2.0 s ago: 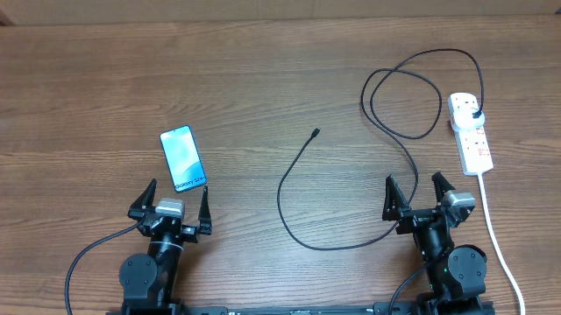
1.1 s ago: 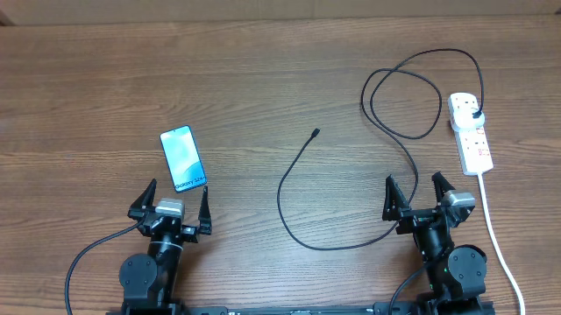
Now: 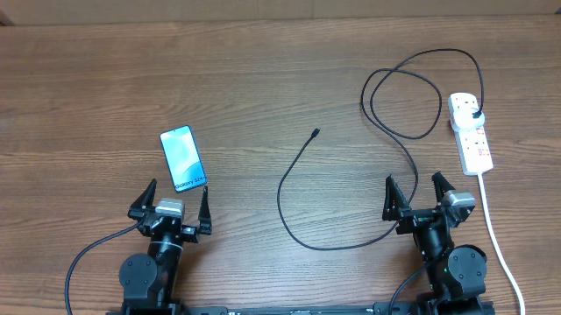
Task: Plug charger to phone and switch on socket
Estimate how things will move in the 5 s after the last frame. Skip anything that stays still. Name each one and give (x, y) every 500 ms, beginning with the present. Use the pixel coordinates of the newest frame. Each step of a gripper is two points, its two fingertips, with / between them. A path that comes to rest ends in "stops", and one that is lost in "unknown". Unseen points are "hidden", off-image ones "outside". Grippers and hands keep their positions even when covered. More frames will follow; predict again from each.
robot's left gripper: (157, 182)/(204, 188) (156, 182)/(204, 188) (156, 182)/(204, 188) (156, 182)/(204, 188) (156, 182)/(204, 188) (156, 182)/(204, 188) (152, 181)/(201, 186) (149, 179)/(199, 185) (147, 179)/(198, 185) (145, 168)/(197, 175) (151, 146)/(201, 155)

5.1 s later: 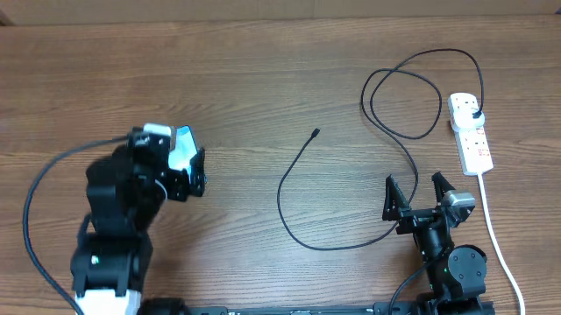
smartphone with blue screen: (183, 158) (183, 158) (183, 158) (183, 158) (183, 158) (183, 158) (183, 158) (183, 158) (187, 158) (199, 159) (213, 162)
robot's left gripper: (152, 142)/(202, 151) (166, 125)/(211, 132) (186, 132)/(226, 137) (182, 130)/(223, 134) (156, 131)/(199, 119) (146, 131)/(189, 115) (161, 154)/(199, 138) (167, 164)/(203, 148) (171, 166)/(205, 150) (183, 164)/(217, 154) (201, 165)/(237, 161)

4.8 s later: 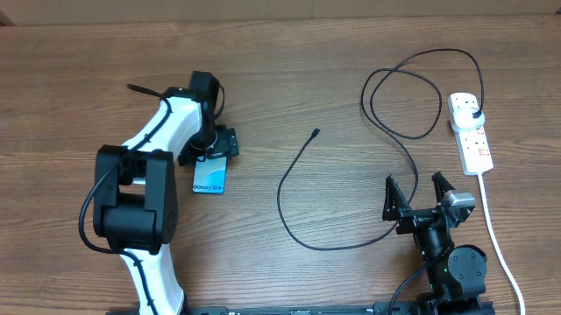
smartphone with blue screen: (211, 161) (215, 163) (218, 164) (220, 161) (224, 159) (226, 155) (228, 151) (244, 146) (269, 139) (285, 135) (291, 133)
robot's left gripper: (197, 164)/(232, 158) (201, 166)/(238, 168) (203, 163)/(237, 166) (206, 161)/(236, 162) (211, 160)/(239, 152) (211, 160)/(239, 154) (214, 163)/(242, 157) (232, 142)/(259, 133) (264, 141)/(286, 125) (277, 141)/(295, 118) (285, 138)/(300, 110)

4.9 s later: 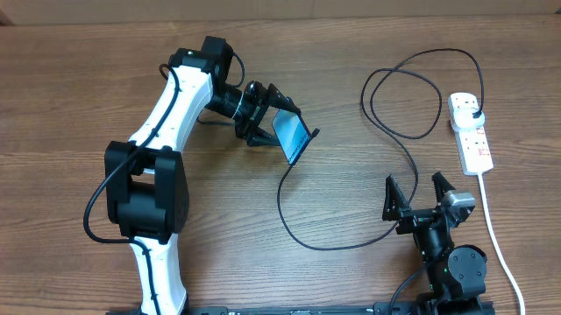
smartphone with blue screen: (290, 134) (293, 131) (295, 128) (295, 127) (295, 125) (297, 123) (300, 119) (298, 121) (293, 129) stops
robot's left gripper: (284, 139)/(299, 112) (287, 137)/(301, 108) (288, 136)/(301, 106) (288, 135)/(301, 105) (289, 133)/(302, 103) (289, 132)/(302, 102) (295, 128)/(305, 96) (292, 131)/(303, 99) (288, 140)/(301, 111) stops
robot's right gripper: (390, 179)/(434, 175) (383, 183)/(426, 175) (376, 195)/(414, 187) (374, 195)/(410, 189) (365, 187)/(403, 189) (360, 170)/(399, 175) (359, 166)/(399, 173) (341, 127)/(372, 133) (297, 129)/(326, 138) (298, 130)/(309, 135) (299, 126)/(306, 129)

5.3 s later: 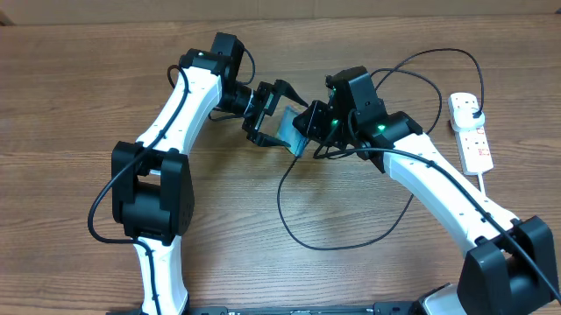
smartphone with blue screen: (294, 131) (288, 136) (329, 100) (347, 58) (332, 61) (331, 60) (327, 60) (322, 63) (252, 70) (233, 66) (233, 70)
robot's left gripper: (290, 142)/(306, 105) (291, 141)/(306, 104) (306, 101)/(319, 70) (322, 76)/(330, 50) (328, 67)/(334, 46) (329, 57)/(332, 43) (330, 48)/(330, 47) (315, 49)/(315, 49) (251, 56)/(251, 56) (232, 52)/(232, 52) (232, 56)/(232, 55)
robot's right gripper: (297, 124)/(303, 125) (303, 124)/(303, 124) (366, 85)/(366, 85) (371, 61)/(371, 61) (356, 67)/(356, 68) (356, 68)/(356, 68) (353, 69)/(353, 69) (365, 76)/(371, 100) (364, 110)/(382, 124) (322, 111)/(333, 119) (310, 128)/(321, 138)

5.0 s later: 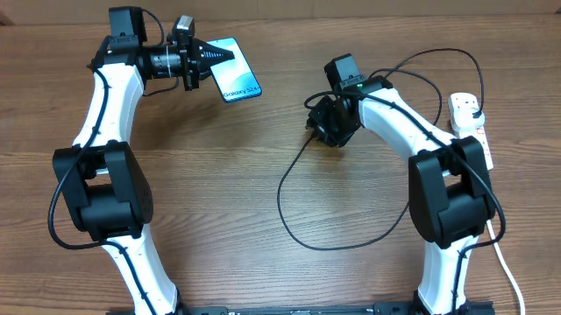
smartphone with blue screen: (233, 70) (233, 70) (234, 73) (234, 76) (245, 80) (264, 86) stops
robot's left gripper: (232, 56)/(232, 55) (232, 56)/(232, 55) (232, 60)/(232, 60) (232, 62)/(232, 62) (245, 63)/(245, 63) (271, 70)/(271, 69) stops
robot's right gripper: (310, 128)/(321, 138) (307, 134)/(315, 141) (308, 132)/(309, 132) (313, 136)/(313, 136) (311, 140)/(311, 140) (292, 147)/(292, 147) (281, 148)/(282, 148) (278, 147)/(278, 147) (275, 148)/(275, 148) (275, 144)/(275, 144) (276, 143)/(276, 143)

